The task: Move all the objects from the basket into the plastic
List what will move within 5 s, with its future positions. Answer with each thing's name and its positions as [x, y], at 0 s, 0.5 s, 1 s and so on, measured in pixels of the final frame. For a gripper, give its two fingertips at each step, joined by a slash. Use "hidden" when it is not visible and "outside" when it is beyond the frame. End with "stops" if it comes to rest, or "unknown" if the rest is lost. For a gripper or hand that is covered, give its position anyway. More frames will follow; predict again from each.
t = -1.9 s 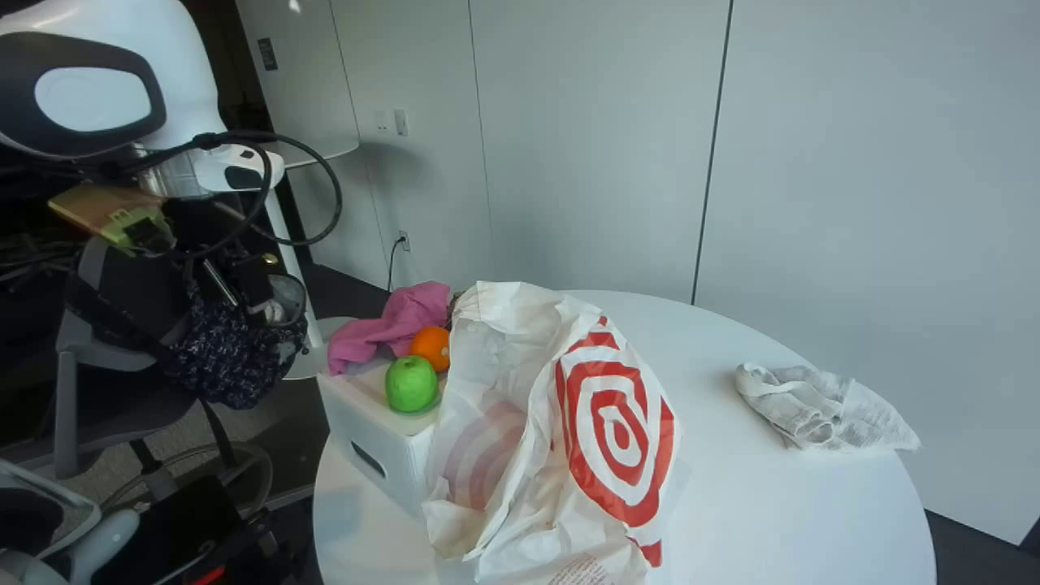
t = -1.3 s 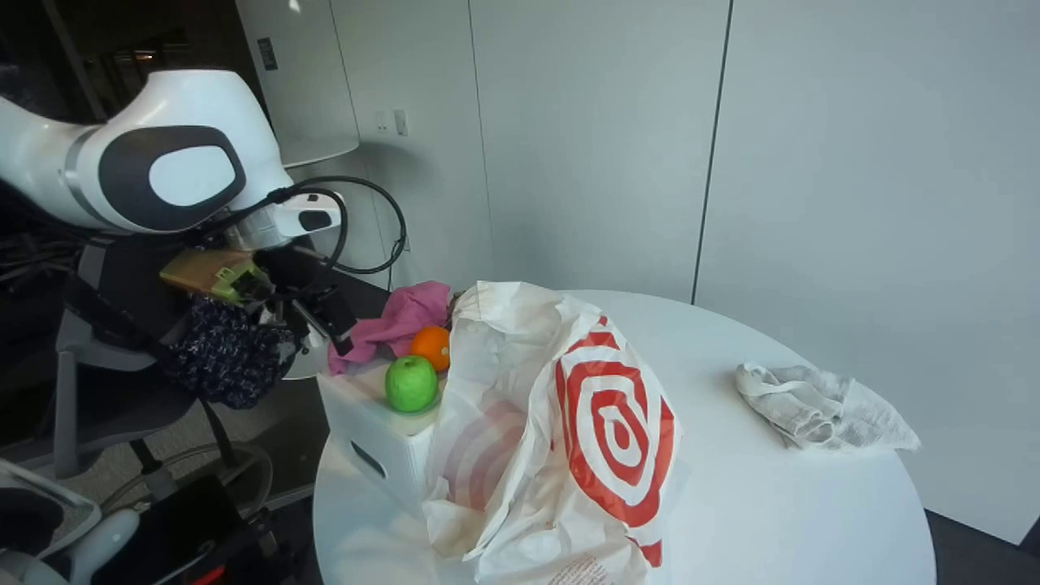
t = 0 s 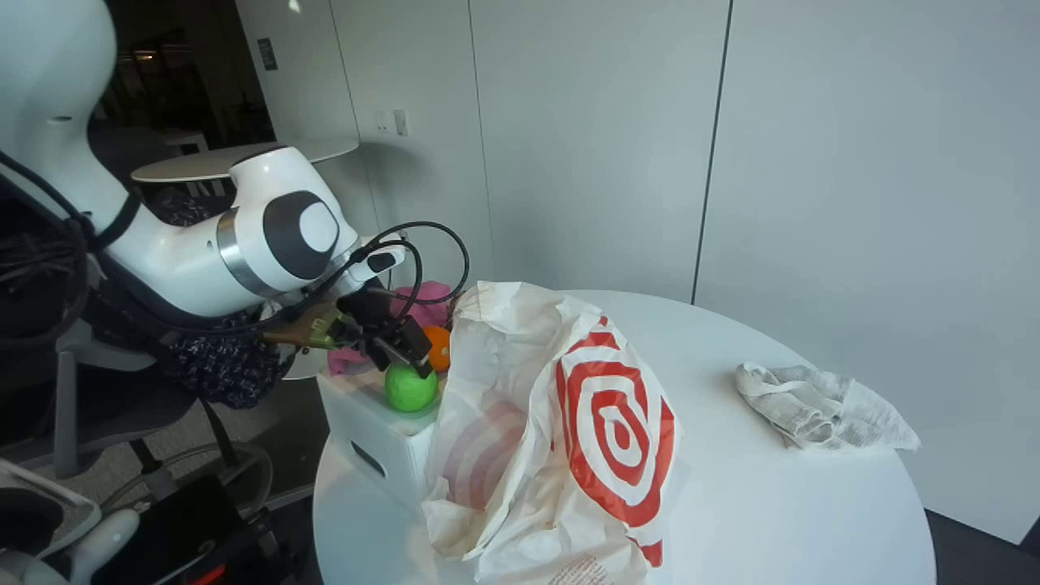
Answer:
green apple: [411, 384] [409, 384] [398, 387] [429, 387] [491, 391] [514, 398] hidden hidden hidden hidden hidden
gripper: [427, 373]/[388, 367] [429, 374]/[398, 370] [398, 389]/[369, 380] [447, 372]/[419, 376] [510, 366]/[486, 371] [526, 399]/[502, 395] [475, 387]/[447, 380] [399, 325]/[368, 322] [400, 315]/[370, 313] [436, 338]/[409, 333] [454, 354]/[437, 346]

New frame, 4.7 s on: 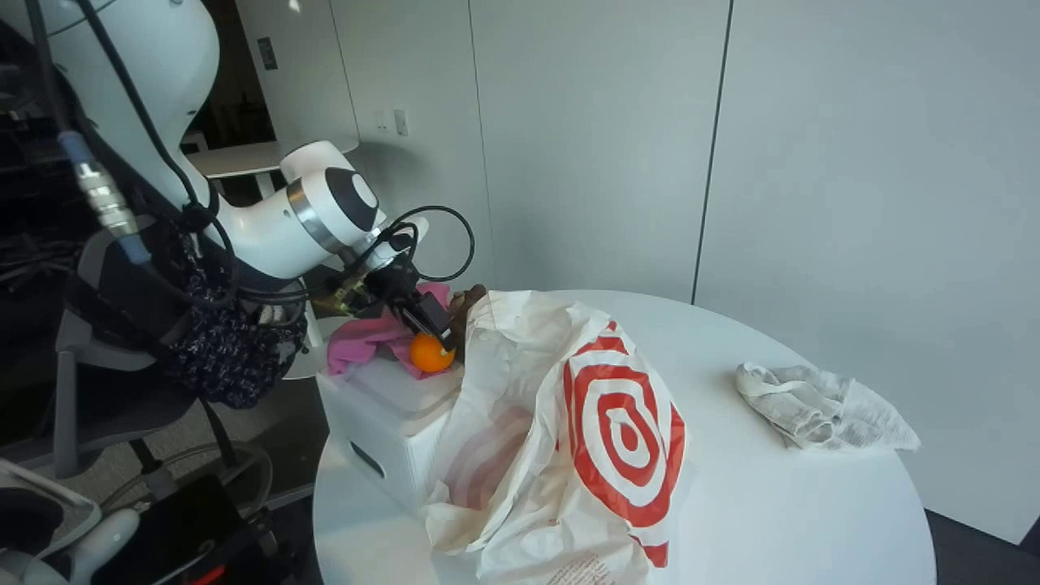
orange fruit: [431, 349] [419, 348] [398, 354] [459, 382] [496, 398] hidden [530, 455] stops
gripper: [453, 347]/[428, 340] [440, 350]/[424, 341] [422, 352]/[407, 351] [490, 375]/[473, 380] [527, 398]/[511, 400] [532, 384]/[511, 385] [459, 331]/[432, 337] [368, 304]/[337, 296] [382, 316]/[348, 308] [397, 340]/[361, 337] [390, 347]/[372, 345]

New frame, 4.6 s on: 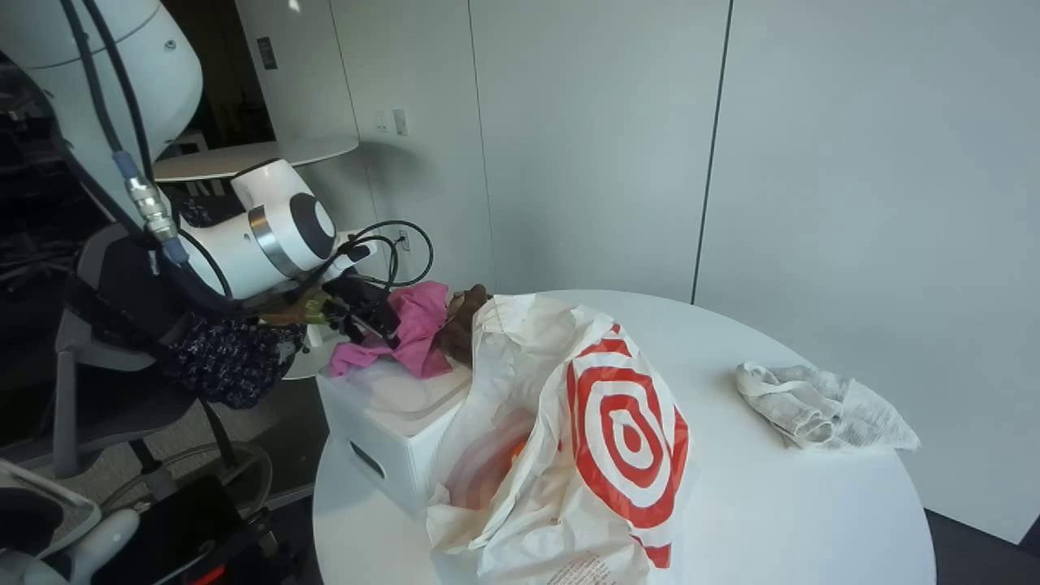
pink cloth: [398, 328] [398, 330] [401, 336] [421, 299] [427, 318] [427, 367] [437, 416] [480, 427] [509, 405] [538, 438] [540, 464]
gripper: [396, 344]/[363, 342] [387, 348]/[374, 346] [387, 344]/[383, 344] [406, 290]/[402, 291] [417, 267]/[414, 269] [396, 327]/[394, 328] [420, 384]/[417, 385] [468, 405]/[466, 404] [493, 386]/[493, 384] [523, 424]/[523, 421] [525, 442]/[526, 433]

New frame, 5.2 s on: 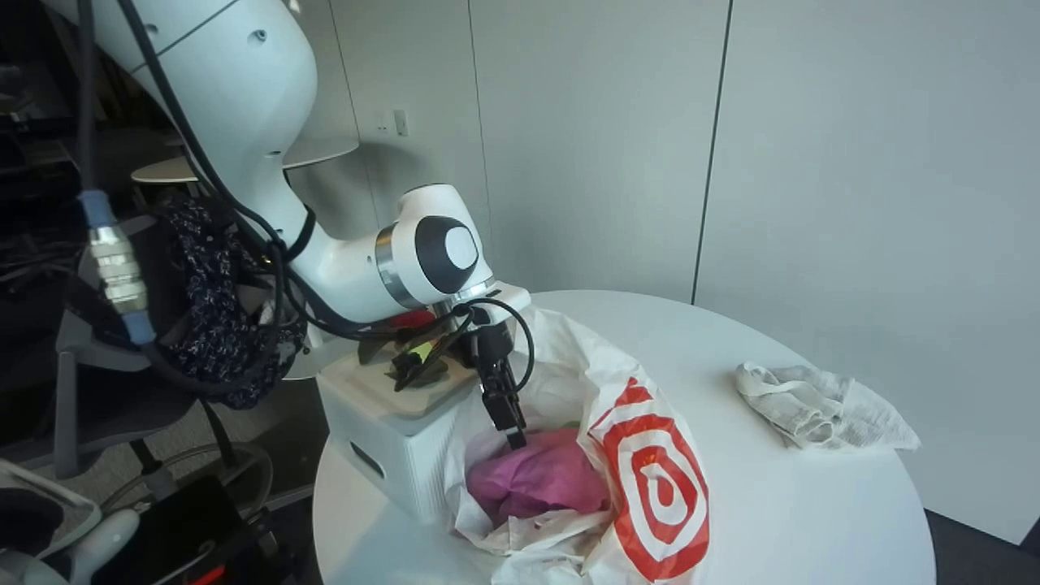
red plush radish with green leaves: [408, 343] [408, 343] [408, 343] [408, 343] [415, 339] [421, 312] [422, 274] [426, 337] [483, 397] [547, 435] [550, 427]
gripper: [521, 446]/[521, 430] [473, 375]/[462, 355] [413, 304]/[393, 289] [409, 333]/[384, 317] [419, 344]/[403, 336] [420, 313]/[416, 310] [425, 262]/[421, 261] [430, 306]/[427, 305] [483, 390]/[478, 389] [546, 419]/[541, 418] [552, 413]/[548, 411]

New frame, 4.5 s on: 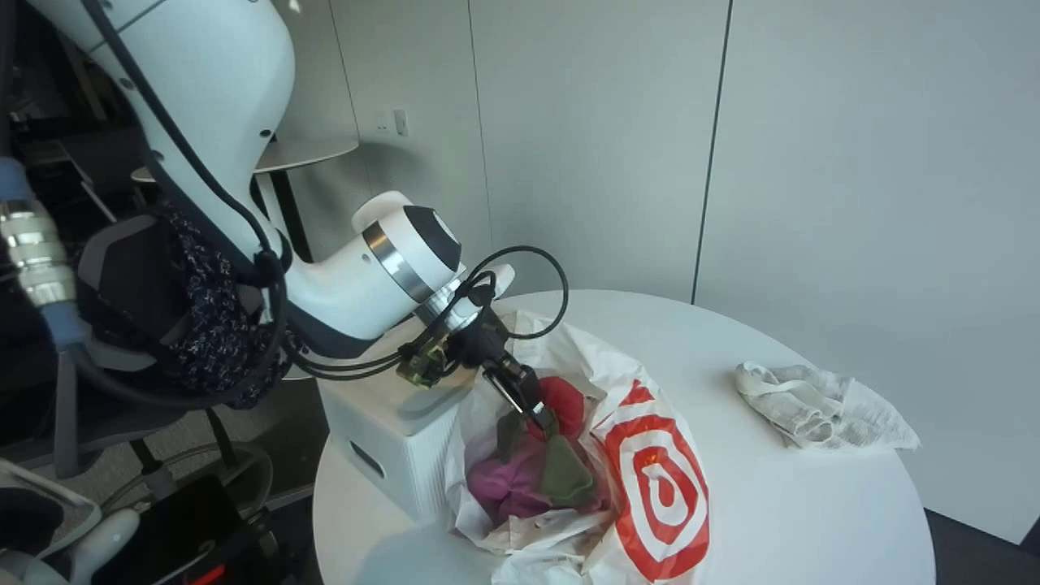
brown plush animal: hidden hidden hidden [465, 323] [460, 328] [460, 328] [460, 328] [466, 305] [480, 274] [484, 334] [488, 394]
gripper: [547, 423]/[543, 421] [551, 409]/[548, 407] [544, 414]/[534, 406] [481, 410]/[459, 409] [433, 300]/[408, 306] [438, 296]/[413, 289] [459, 340]/[436, 327] [460, 325]/[450, 320] [488, 227]/[484, 226] [501, 195]/[499, 197] [479, 363]/[477, 363]

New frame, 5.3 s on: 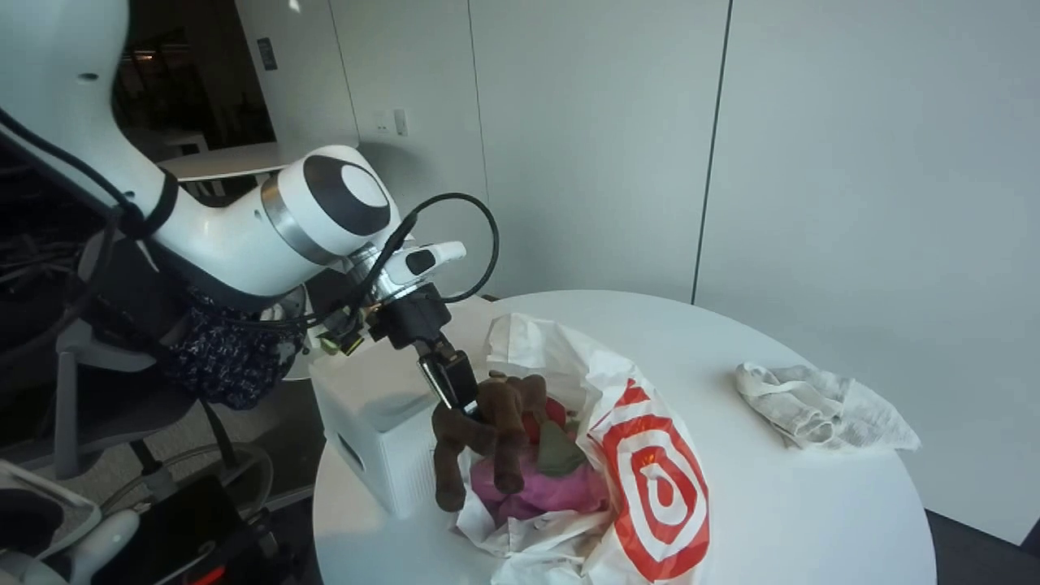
brown plush animal: [491, 434] [528, 436] [548, 437] stops
gripper: [480, 426]/[478, 426] [535, 434]/[531, 433] [552, 435]/[550, 431] [553, 464]/[548, 451] [531, 430]/[526, 399] [488, 454]/[502, 420] [463, 505]/[482, 462] [496, 562]/[507, 509] [527, 570]/[532, 516] [533, 574]/[534, 549] [523, 554]/[523, 554]

